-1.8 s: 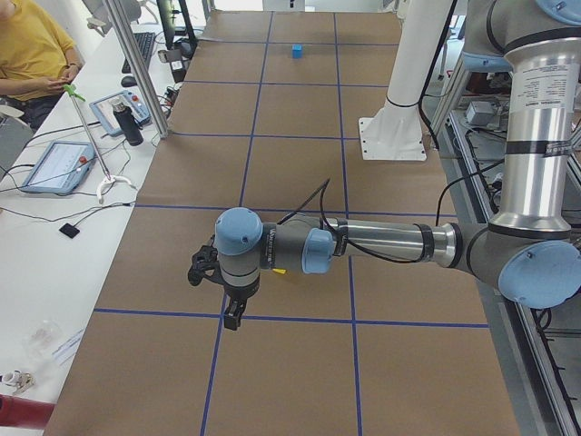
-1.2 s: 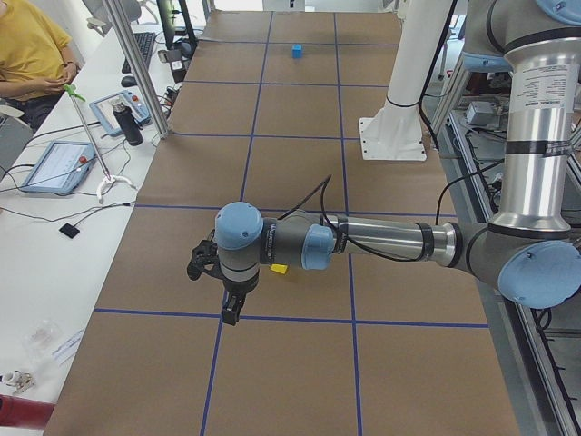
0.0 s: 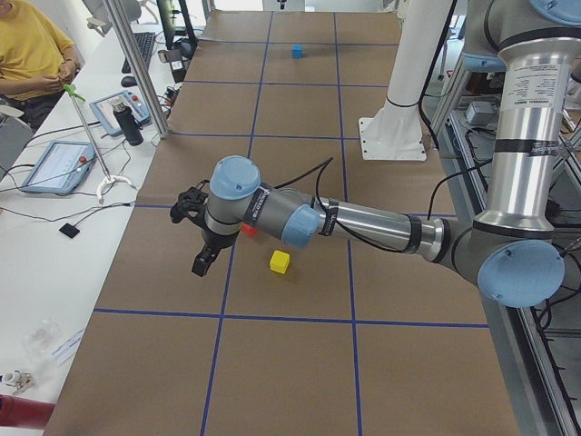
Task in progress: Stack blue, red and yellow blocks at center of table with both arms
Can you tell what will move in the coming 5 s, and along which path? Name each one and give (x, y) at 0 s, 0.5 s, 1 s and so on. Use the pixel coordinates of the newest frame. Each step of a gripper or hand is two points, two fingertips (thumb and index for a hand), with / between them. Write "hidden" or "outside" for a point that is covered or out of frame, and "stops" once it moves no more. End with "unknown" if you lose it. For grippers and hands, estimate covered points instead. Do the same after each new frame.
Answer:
blue block: (297, 52) (297, 52) (297, 52) (295, 53) (293, 54) (291, 55) (276, 68) (266, 87) (267, 118) (272, 130) (274, 133)
human hand on the left: (64, 77)/(69, 83) (64, 78)/(69, 83) (64, 78)/(69, 84) (63, 77)/(69, 83) (63, 76)/(68, 82) (63, 75)/(68, 82) (62, 75)/(67, 82) (61, 76)/(66, 82) (61, 76)/(66, 82) (61, 76)/(66, 82) (45, 55)/(48, 57)
robot's right gripper: (284, 12)/(282, 5) (290, 31)/(290, 24) (295, 46)/(296, 39) (297, 53)/(298, 45) (301, 55)/(301, 49) (296, 57)/(296, 53) (277, 70)/(277, 65) (271, 93)/(270, 87) (270, 121)/(271, 114) (277, 134)/(278, 127) (279, 137)/(280, 129)

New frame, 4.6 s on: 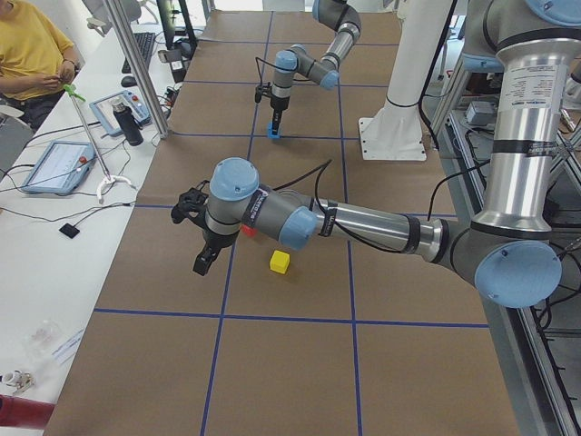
red block: (250, 226) (250, 226) (250, 226) (250, 226) (250, 226) (250, 226) (250, 226) (251, 226) (251, 225) (253, 217) (260, 185)
human hand on the left: (61, 76)/(66, 82) (42, 50)/(44, 53) (23, 25)/(22, 24) (8, 5)/(5, 2) (9, 5)/(5, 2) (9, 5)/(5, 2) (9, 5)/(5, 2) (9, 5)/(5, 2) (9, 5)/(5, 2) (9, 5)/(5, 2) (29, 28)/(29, 27)
robot's left gripper: (204, 270)/(222, 243) (204, 270)/(223, 243) (203, 268)/(222, 241) (207, 250)/(228, 227) (227, 232)/(245, 212) (243, 226)/(260, 210) (243, 224)/(259, 208) (239, 228)/(255, 212) (244, 230)/(259, 215) (247, 218)/(256, 209) (247, 182)/(253, 172)
robot's right gripper: (277, 135)/(279, 128) (278, 137)/(280, 127) (265, 119)/(268, 109) (245, 81)/(247, 71) (246, 43)/(244, 34) (266, 16)/(261, 9) (278, 8)/(274, 1) (278, 8)/(275, 1) (278, 8)/(275, 1) (279, 9)/(276, 1) (286, 11)/(284, 4)

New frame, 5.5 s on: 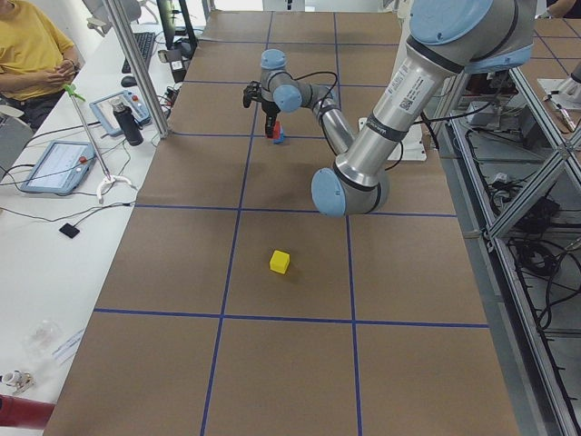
red block: (273, 130) (277, 117) (275, 119) (273, 121) (274, 122) stops
robot's left gripper: (269, 139)/(272, 130) (277, 123)/(276, 115) (275, 126)/(272, 118) (273, 129)/(271, 122) (276, 130)/(274, 122) (278, 130)/(277, 123) (278, 130)/(277, 123) (277, 130)/(276, 123) (276, 131)/(275, 124) (276, 132)/(275, 123) (276, 130)/(275, 116)

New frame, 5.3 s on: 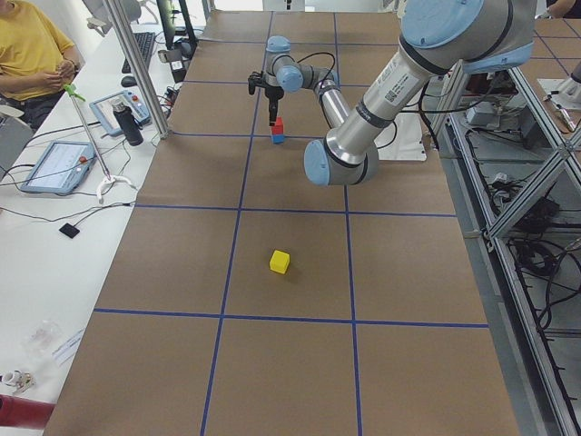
yellow block: (280, 262) (280, 262) (280, 262) (280, 262) (280, 262) (279, 260) (278, 254) (278, 248) (276, 230) (274, 173) (274, 137)
robot's left gripper: (272, 127)/(273, 113) (269, 145)/(275, 130) (265, 195)/(276, 178) (277, 251)/(286, 230) (273, 267)/(281, 244) (273, 266)/(282, 244) (277, 269)/(286, 248) (278, 267)/(285, 252) (273, 243)/(279, 231) (265, 179)/(269, 169) (281, 127)/(281, 118)

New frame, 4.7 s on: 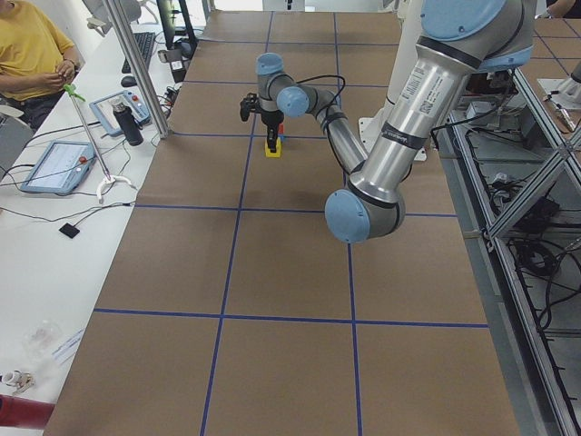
yellow block: (273, 148) (275, 128) (276, 109) (273, 112) (274, 113) stops
robot's left gripper: (273, 153)/(275, 144) (282, 115)/(281, 107) (277, 114)/(276, 107) (275, 117)/(273, 109) (276, 118)/(275, 111) (278, 119)/(276, 111) (278, 121)/(277, 112) (280, 115)/(279, 102) (277, 129)/(281, 114) (258, 176)/(269, 160) (239, 259)/(253, 235)

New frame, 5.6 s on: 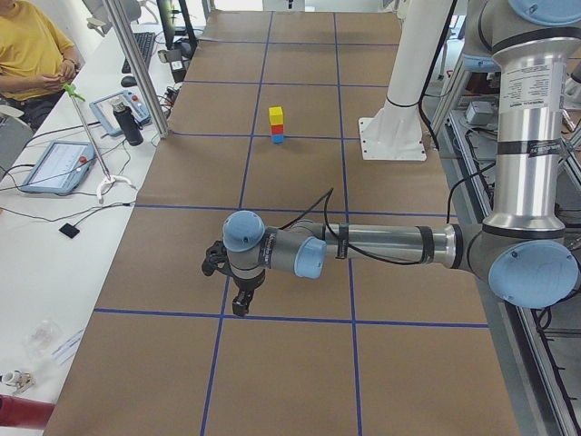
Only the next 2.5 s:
robot's left gripper: (245, 310)/(258, 281) (255, 326)/(266, 294) stops

